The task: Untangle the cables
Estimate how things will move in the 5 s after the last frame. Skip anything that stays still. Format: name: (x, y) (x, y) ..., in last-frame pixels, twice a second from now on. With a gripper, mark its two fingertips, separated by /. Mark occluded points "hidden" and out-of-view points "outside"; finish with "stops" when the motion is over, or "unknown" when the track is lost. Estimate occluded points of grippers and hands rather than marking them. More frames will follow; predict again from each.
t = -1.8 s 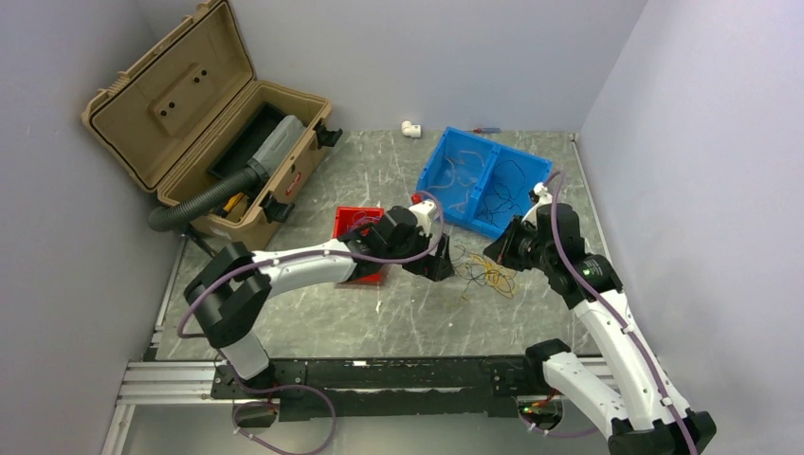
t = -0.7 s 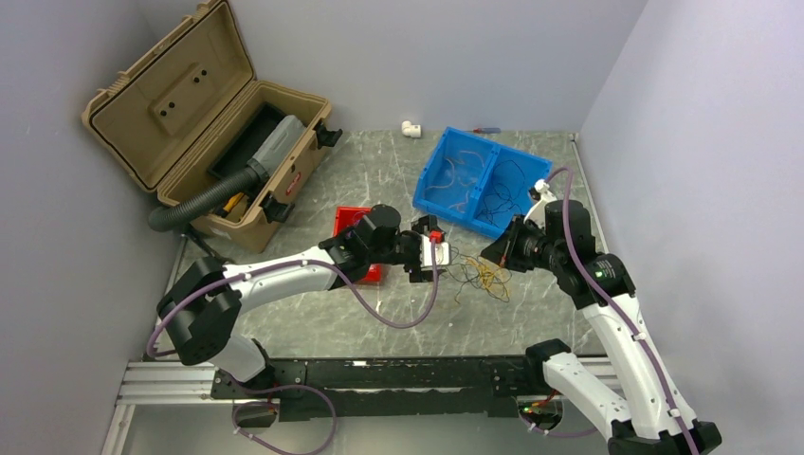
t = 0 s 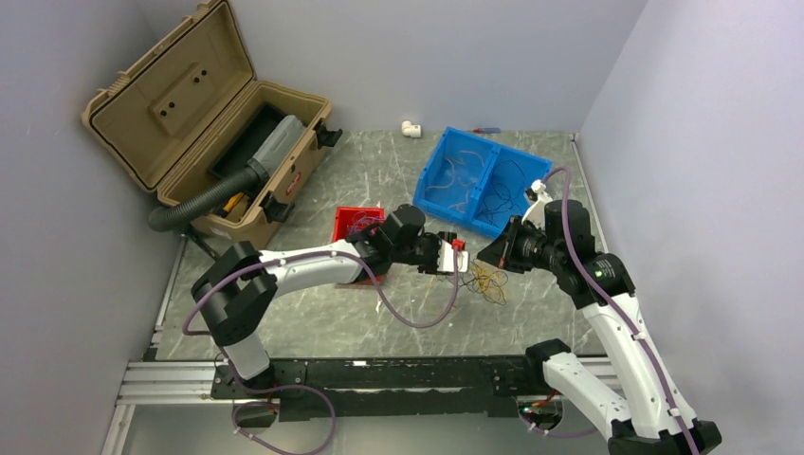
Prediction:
yellow cable: (489, 279) (479, 272) (486, 257) (489, 279) (479, 283) (482, 292) (479, 294) (477, 296) (477, 297) (493, 285) (521, 273)
yellow cable: (485, 280) (472, 277) (476, 262) (440, 289) (424, 294) (416, 293) (415, 293) (415, 293) (415, 293) (393, 287) (379, 300)
thin black cable: (475, 275) (451, 278) (424, 254) (378, 260) (367, 262) (372, 268) (371, 267) (368, 265) (365, 265) (325, 266) (318, 271)
thin black cable: (485, 283) (464, 279) (452, 262) (442, 295) (430, 289) (427, 288) (423, 289) (423, 289) (423, 289) (436, 284) (448, 291)
robot's left gripper: (459, 250)/(458, 266) (445, 268)/(445, 268) (388, 237)/(388, 237) (306, 235)/(306, 235) (309, 225)/(309, 225) (329, 233)/(329, 233) (325, 235)/(325, 235) (311, 234)/(311, 234) (305, 236)/(305, 236) (235, 232)/(235, 232) (243, 234)/(243, 234)
robot's right gripper: (479, 255)/(480, 255) (498, 251)/(498, 251) (553, 262)/(553, 262) (582, 269)/(582, 269) (549, 263)/(550, 264) (473, 263)/(507, 270) (451, 275)/(481, 277) (458, 288)/(478, 289) (475, 285)/(475, 285) (549, 256)/(549, 256) (607, 228)/(608, 228)

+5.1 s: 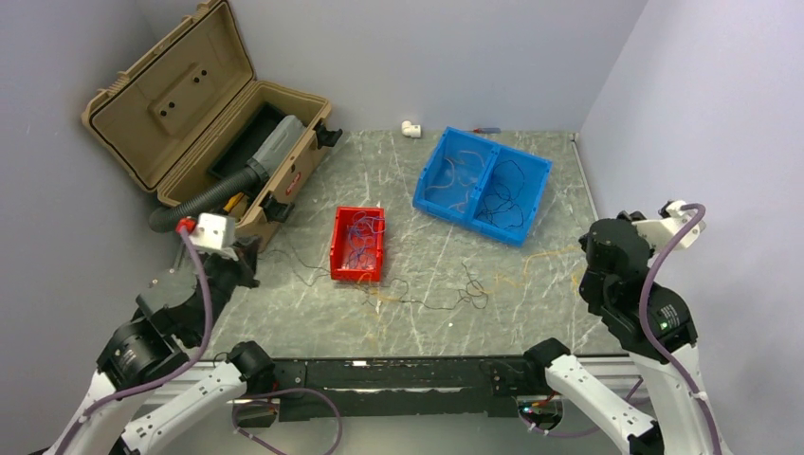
yellow cable: (525, 271) (534, 222) (517, 201) (537, 202) (558, 203) (563, 205) (540, 211) (490, 285) (476, 307) stops
yellow cable: (377, 302) (418, 319) (427, 314) (421, 305) (416, 295) (405, 292) (385, 298) (372, 304) stops
thin black cable: (317, 271) (391, 290) (409, 313) (407, 307) (405, 301) (396, 297) (376, 299) (368, 298) stops
thin black cable: (450, 292) (475, 265) (463, 262) (451, 264) (440, 267) (427, 272) (409, 279) (392, 289) stops
robot's left gripper: (260, 234)/(260, 234) (349, 250)/(359, 261) (403, 240)/(422, 271) (463, 241)/(481, 266) (468, 280)/(468, 280) (405, 283)/(405, 283) (365, 295)/(365, 295) (361, 290)/(361, 290) stops
robot's right gripper: (607, 221)/(607, 222) (578, 151)/(579, 151) (551, 113)/(551, 113) (544, 108)/(544, 108) (586, 110)/(586, 111) (679, 161)/(679, 162) (644, 149)/(645, 150) (522, 267)/(523, 268) (460, 276)/(493, 279) (411, 290)/(442, 282) (408, 280)/(441, 290)

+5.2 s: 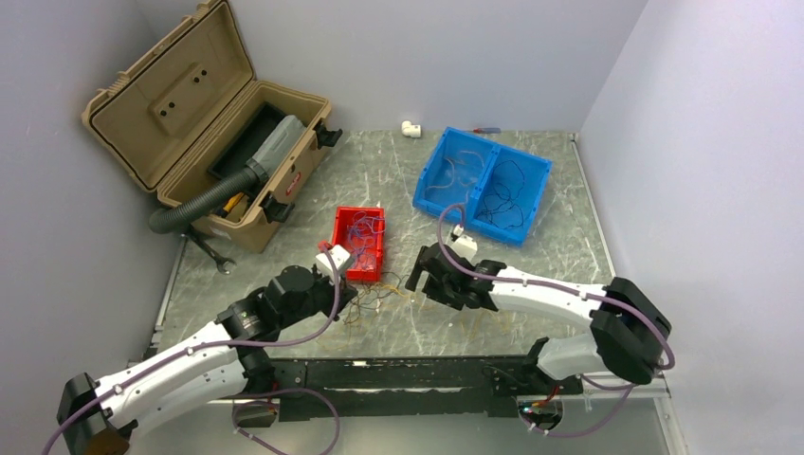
yellow cable: (474, 309) (474, 308) (497, 293) (483, 273) (459, 257) (452, 263) (450, 278) (448, 284) (448, 284) (449, 281) (451, 260)
yellow cable: (371, 304) (368, 304) (345, 314) stops
thin black cable: (367, 298) (364, 298) (351, 299) stops
thin black cable: (386, 290) (382, 290) (370, 290) stops
robot's left gripper: (357, 291)/(357, 291) (353, 289)/(353, 289) (338, 287)/(338, 287) stops
robot's right gripper: (408, 283)/(439, 296) (431, 285)/(431, 286) (486, 255)/(486, 255) (447, 223)/(448, 223) (447, 213)/(447, 214) (467, 269)/(472, 271) (454, 271)/(487, 280) (446, 266)/(478, 274) (441, 264)/(474, 270) (445, 269)/(463, 270) (443, 232)/(443, 232)

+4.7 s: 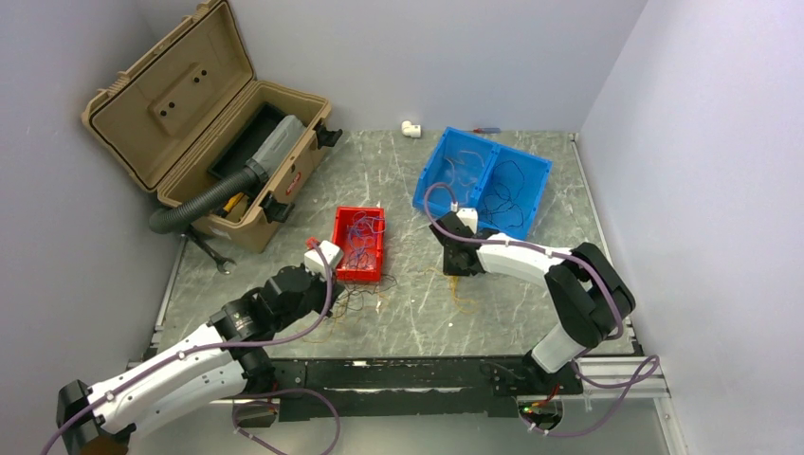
yellow cable: (450, 279) (453, 242) (456, 204) (459, 190) stops
yellow cable: (342, 315) (342, 315) (342, 315) (342, 316) (350, 314) (386, 300) (424, 297) (429, 306) (428, 305) (427, 304) (435, 297)
thin black cable: (350, 299) (352, 299) (354, 298) (357, 297) (372, 290) (413, 262) (431, 254) (431, 253) (426, 255) (424, 253) (402, 246)
thin black cable: (369, 290) (369, 290) (369, 290) (370, 290) (379, 289) (410, 286) (450, 297) (451, 309) stops
robot's left gripper: (343, 286)/(343, 286) (343, 286)/(343, 286) (347, 289)/(347, 289) (353, 290)/(353, 290) (374, 287)/(374, 287) (434, 238)/(434, 238) (431, 255)/(431, 255) (429, 256)/(429, 256) (425, 254)/(425, 254) (423, 252)/(423, 252) (408, 244)/(408, 244)
robot's right gripper: (454, 269)/(455, 269) (443, 184)/(444, 184) (468, 168)/(468, 168) (455, 155)/(478, 164) (469, 170)/(503, 181) (491, 218)/(526, 227) (472, 245)/(503, 241) (453, 270)/(474, 261) (444, 295)/(460, 287) (437, 304)/(448, 299) (461, 282)/(462, 282)

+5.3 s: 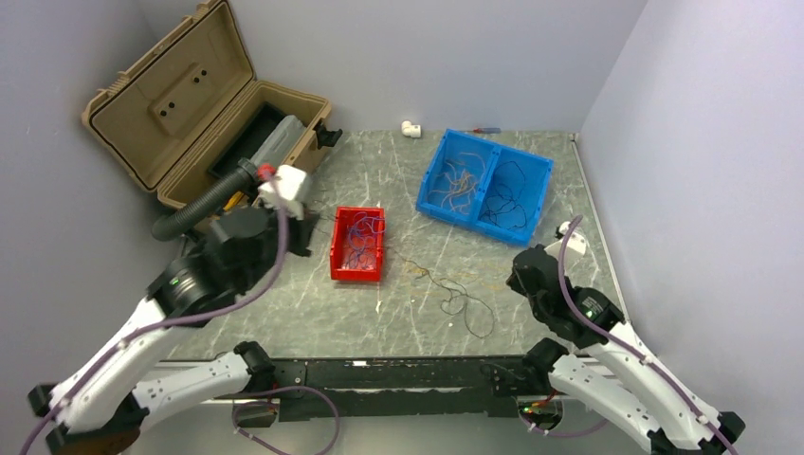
yellow cable: (452, 284) (497, 274) (449, 297) (434, 309) (434, 304) stops
thin black cable: (358, 239) (267, 239) (318, 214) (362, 192) (428, 185) (496, 189) (507, 202) (505, 206) stops
thin black cable: (460, 303) (496, 292) (488, 301) (479, 296) stops
dark corrugated hose: (205, 202) hidden hidden (188, 236) stops
robot's left gripper: (320, 214)/(320, 214) (258, 211)/(258, 211) (321, 205)/(321, 205) (362, 197)/(362, 197) (429, 189)/(429, 189) (492, 169)/(492, 169) (528, 183)/(528, 183) (511, 182)/(524, 189) (472, 172)/(496, 189) (381, 211)/(408, 238) (370, 243)/(394, 268)
robot's right gripper: (516, 266)/(517, 267) (540, 266)/(541, 267) (451, 272)/(451, 272) (435, 275)/(458, 262) (507, 250)/(540, 266) (551, 245)/(583, 269) (560, 242)/(592, 267) (557, 240)/(590, 264) (515, 251)/(550, 269) (487, 256)/(522, 273) (460, 284)/(493, 294)

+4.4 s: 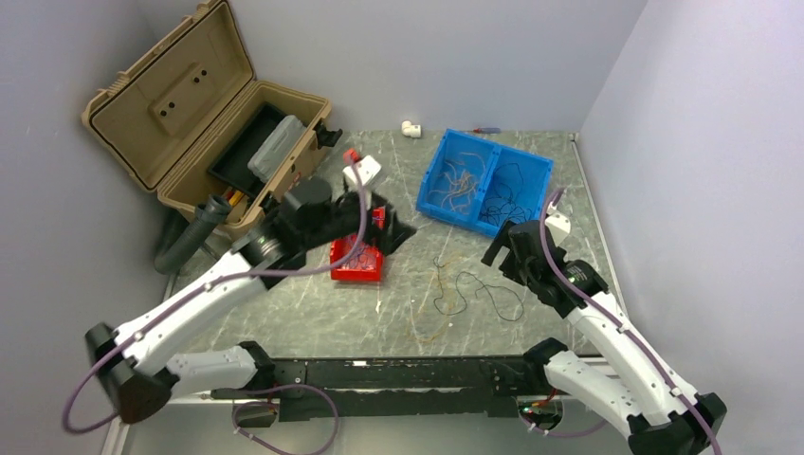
yellow cable: (435, 302) (435, 302) (435, 302) (435, 302) (435, 302) (435, 302) (435, 301) (438, 294) (444, 280) (450, 265) (462, 254)
thin black cable: (477, 293) (477, 293) (477, 293) (477, 293) (477, 293) (478, 293) (480, 292) (487, 280) (498, 253) (509, 226) (519, 202)
robot's left gripper: (389, 202)/(415, 229) (367, 242)/(392, 267) (394, 274)/(414, 299) (401, 278)/(422, 303) (399, 277)/(419, 304) (394, 274)/(414, 302) (392, 270)/(413, 298) (387, 270)/(408, 298) (393, 269)/(414, 297) (401, 266)/(422, 294) (425, 246)/(440, 283)
robot's right gripper: (489, 253)/(523, 271) (460, 285)/(494, 295) (483, 276)/(515, 296) (490, 281)/(512, 314) (481, 275)/(491, 312) (488, 272)/(488, 303) (480, 288)/(480, 288) (503, 253)/(503, 253) (533, 195)/(533, 195) (541, 164)/(542, 164) (536, 146)/(537, 146)

